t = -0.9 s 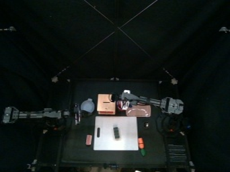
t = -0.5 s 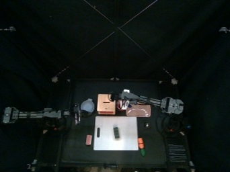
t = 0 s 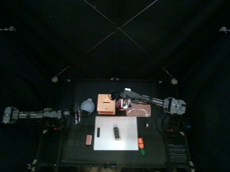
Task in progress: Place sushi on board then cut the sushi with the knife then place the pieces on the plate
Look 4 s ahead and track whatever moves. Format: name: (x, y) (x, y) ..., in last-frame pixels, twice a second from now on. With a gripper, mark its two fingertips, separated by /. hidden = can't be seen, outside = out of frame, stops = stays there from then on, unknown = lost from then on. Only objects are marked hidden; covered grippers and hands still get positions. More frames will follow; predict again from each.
red plastic knife: (121, 103) (126, 102) (130, 105) (131, 113) (127, 119) (122, 123) (119, 125) (117, 125) (116, 125)
left gripper: (92, 113)/(92, 115) (92, 113)/(92, 114) (93, 113)/(93, 114) (95, 117)/(95, 118) (101, 121)/(101, 123) (106, 123)/(105, 127) (107, 122)/(107, 127) (108, 122)/(108, 129) (109, 122)/(109, 129)
right gripper: (121, 103)/(121, 101) (127, 102)/(127, 100) (133, 105)/(133, 103) (136, 114)/(136, 112) (133, 119)/(133, 118) (129, 124)/(129, 123) (125, 125)/(125, 124) (123, 126)/(123, 124) (123, 126)/(123, 124)

